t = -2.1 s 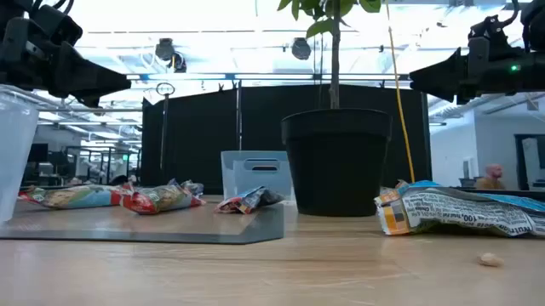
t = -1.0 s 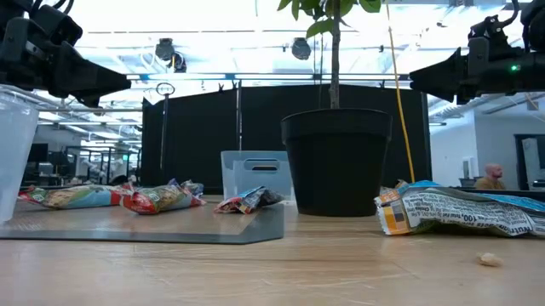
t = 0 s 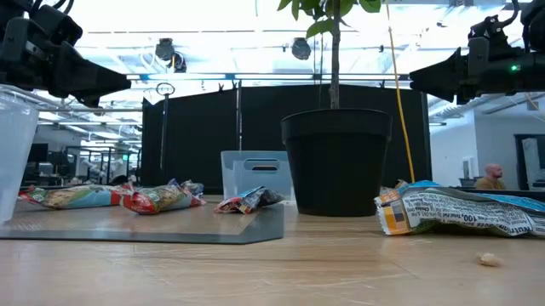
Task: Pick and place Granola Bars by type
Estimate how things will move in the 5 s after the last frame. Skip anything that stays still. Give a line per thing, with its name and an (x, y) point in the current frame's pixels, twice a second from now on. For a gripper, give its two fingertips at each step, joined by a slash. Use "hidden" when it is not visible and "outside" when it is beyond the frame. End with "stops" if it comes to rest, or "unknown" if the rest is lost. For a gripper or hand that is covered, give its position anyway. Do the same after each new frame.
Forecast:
robot's right gripper: (411, 81)/(414, 88) (411, 81)/(414, 88) (411, 81)/(414, 88) (411, 81)/(414, 88) (411, 81)/(414, 88) (411, 75)/(413, 88) (412, 66)/(412, 86) (414, 64)/(418, 82) (411, 82)/(417, 96) (385, 118)/(395, 122) (347, 152)/(360, 159)

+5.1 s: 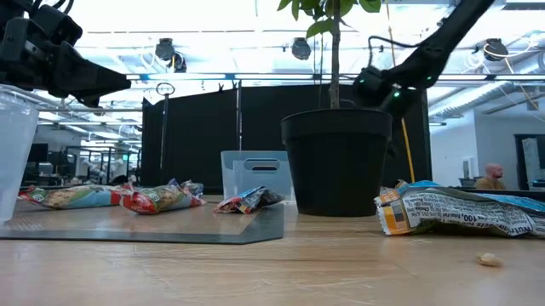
plant in black pot: (336, 140) (336, 140) (336, 140) (336, 140) (336, 140) (336, 140) (336, 140) (336, 140) (336, 140) (337, 140) (347, 139)
red and green granola bar: hidden hidden hidden hidden hidden hidden hidden hidden (408, 111) (506, 52) (542, 23)
robot's right gripper: (342, 156)/(355, 163) (341, 167)/(356, 173) (335, 148)/(349, 151) (338, 163)/(353, 164) (339, 178)/(354, 180) (347, 180)/(356, 181) (349, 179)/(350, 179) (352, 151)/(352, 151) (404, 89)/(404, 89) (487, 33)/(487, 33) outside

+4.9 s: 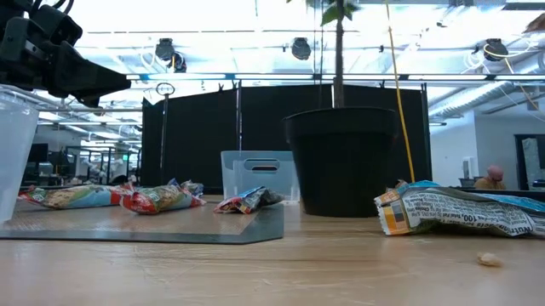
plant in black pot: (341, 139) (370, 138) stops
robot's right gripper: outside outside outside outside outside outside outside outside outside (458, 66)/(459, 67) (425, 104)/(425, 104)

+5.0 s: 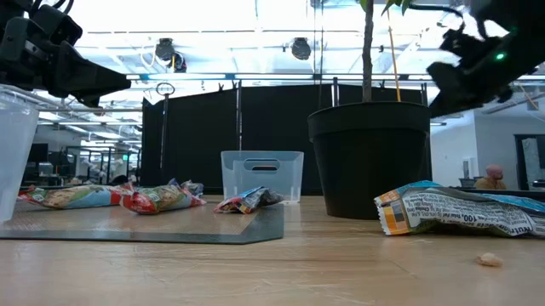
blue and orange granola bar: hidden hidden hidden hidden hidden hidden hidden (403, 130) (406, 84) (430, 59) (474, 44)
robot's right gripper: (425, 104)/(425, 104) (385, 106)/(385, 106) (397, 153)/(399, 154) (410, 182)/(412, 182) (412, 186)/(415, 186) (423, 191)/(423, 191) (426, 165)/(426, 165) (422, 126)/(422, 126) (425, 92)/(425, 92) (454, 63)/(454, 63) (519, 53)/(519, 53)

